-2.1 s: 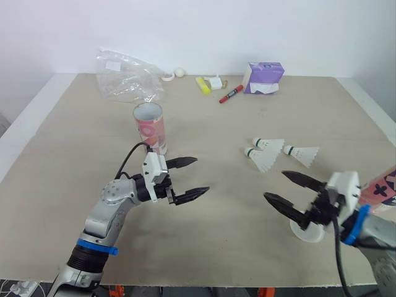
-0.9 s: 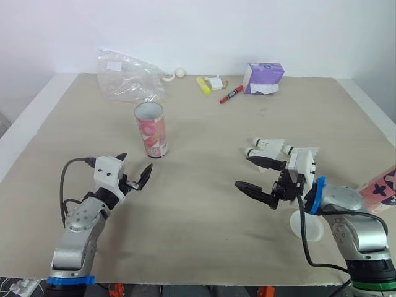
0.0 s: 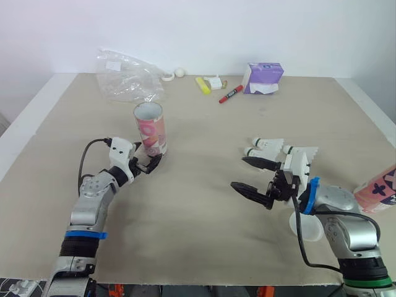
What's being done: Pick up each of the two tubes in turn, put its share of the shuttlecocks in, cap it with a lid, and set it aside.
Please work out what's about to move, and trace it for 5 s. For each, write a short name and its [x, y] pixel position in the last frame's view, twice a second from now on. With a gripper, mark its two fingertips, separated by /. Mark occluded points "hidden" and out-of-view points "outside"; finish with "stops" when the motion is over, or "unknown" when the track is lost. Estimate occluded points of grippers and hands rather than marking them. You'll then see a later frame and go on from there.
pink patterned tube: [151, 129] [150, 127] [150, 126] [151, 126] [169, 139] [199, 165] [210, 178] [211, 179] stops
left gripper: [141, 142]/[162, 154] [145, 137]/[166, 147] [148, 134]/[171, 144] [149, 133]/[170, 144] [166, 146]/[179, 160] [194, 170]/[193, 190] [199, 182]/[195, 201] stops
right gripper: [242, 158]/[231, 184] [243, 160]/[232, 185] [245, 163]/[233, 189] [245, 164]/[233, 190] [244, 167]/[234, 195] [245, 172]/[236, 203] [251, 171]/[240, 198] [266, 164]/[248, 179] [271, 158]/[249, 165] [263, 155]/[243, 159] [257, 152]/[250, 154]

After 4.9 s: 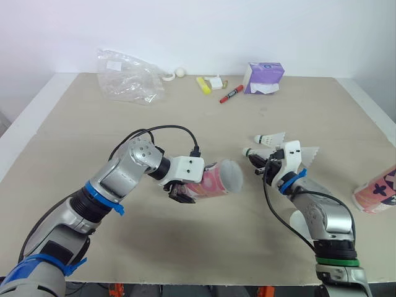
white shuttlecock: [260, 155] [270, 137] [243, 169] [221, 173] [221, 174] [220, 174] [220, 174] [221, 174] [221, 174] [222, 174] hidden
white shuttlecock: [303, 155] [303, 155] [303, 155] [303, 155] [303, 155] [303, 155] [306, 154] [310, 134] [290, 127] [241, 163] [225, 171]
white shuttlecock: [271, 140] hidden [270, 149] stops
right gripper: [256, 154]/[249, 156] [260, 145]/[257, 148] [244, 169]/[239, 182] [262, 142]/[251, 179] [328, 151]/[299, 159] [314, 157]/[288, 163] [308, 155]/[294, 158] [306, 139]/[301, 141] [288, 136]/[284, 140] [251, 162]/[249, 178] [266, 148]/[256, 172]

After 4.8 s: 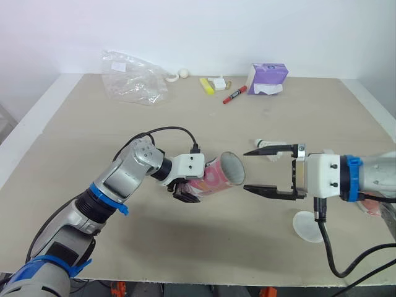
white shuttlecock: [270, 149] [270, 149] [270, 149] [269, 149] [266, 145] [256, 149] [241, 161] [231, 168] hidden hidden hidden
right gripper: [243, 155]/[243, 187] [301, 139]/[276, 150] [280, 152]/[257, 155] [268, 149]/[255, 151] [261, 148]/[256, 149] [254, 155]/[251, 158] [246, 162]/[244, 175] [242, 144]/[246, 185] [228, 158]/[230, 179] [213, 171]/[213, 174] [208, 169]/[208, 172]

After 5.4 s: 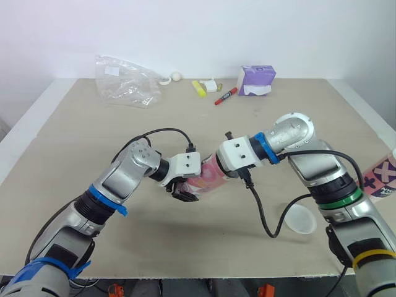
pink patterned tube: [210, 174] [213, 173] [221, 181] [228, 184] [228, 186] stops
white shuttlecock: hidden [223, 167] [225, 171] [230, 176] [230, 179] [230, 179] [231, 179] stops
round white plastic lid: [308, 226] [308, 226] [308, 226] [308, 226] [308, 226] [308, 226] [308, 226] [264, 174] [242, 168] [236, 173] [236, 167]
left gripper: [202, 182]/[199, 200] [205, 182]/[202, 200] [220, 190]/[223, 211] [227, 190]/[233, 211] [229, 193]/[235, 214] stops
right gripper: [203, 168]/[203, 171] [228, 144]/[228, 148] [270, 188]/[269, 192] [291, 199]/[291, 214] [311, 198]/[310, 230] [309, 202]/[307, 224] [304, 210]/[303, 216] [259, 154]/[259, 158] [233, 150]/[234, 154] [229, 154]/[229, 159] [229, 146]/[230, 151]

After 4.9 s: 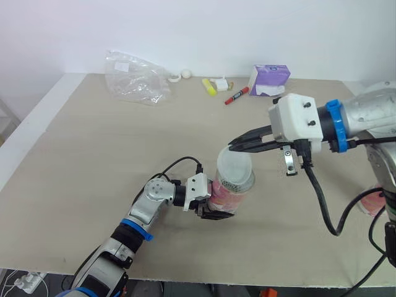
round white plastic lid: [235, 165] [239, 172] [237, 175] [236, 175] [236, 175] [234, 175] [233, 174] [234, 174] [234, 172] [230, 171] [230, 171]
left gripper: [229, 193]/[235, 215] [229, 193]/[235, 215] [229, 193]/[235, 215] [229, 193]/[235, 215] [229, 193]/[234, 214] [228, 193]/[233, 214] [227, 192]/[232, 213] [227, 192]/[232, 213] [227, 190]/[232, 213] [222, 183]/[224, 213] [203, 178]/[206, 209]
right gripper: [228, 144]/[229, 149] [233, 152]/[233, 157] [229, 156]/[230, 161] [226, 154]/[228, 168] [225, 151]/[229, 174] [225, 164]/[225, 174] [222, 170]/[223, 174] [223, 170]/[224, 173] [269, 162]/[268, 169] [248, 191]/[240, 214] [233, 187]/[221, 212]

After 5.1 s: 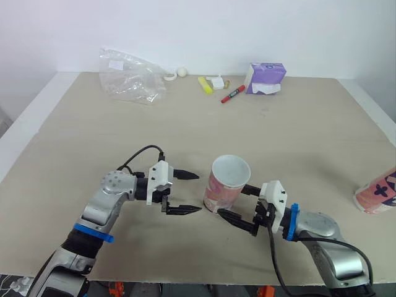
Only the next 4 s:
pink patterned tube: [226, 184] [221, 182] [216, 180] [230, 174] [272, 163] [336, 163] [344, 162] [343, 166] [341, 168]
round white plastic lid: [230, 171] [224, 168] [218, 165] [233, 158] [280, 145] [351, 145] [361, 145] [362, 149] [363, 150]
left gripper: [200, 178]/[202, 209] [194, 179]/[197, 211] [187, 181]/[192, 213] [185, 182]/[191, 213] [189, 179]/[194, 212] [197, 178]/[202, 210] stops
right gripper: [230, 186]/[217, 211] [221, 185]/[207, 208] [212, 185]/[197, 204] [222, 181]/[205, 196] [259, 170]/[239, 179] [321, 167]/[298, 170] [329, 165]/[305, 168] [334, 170]/[303, 172] [340, 181]/[304, 183]

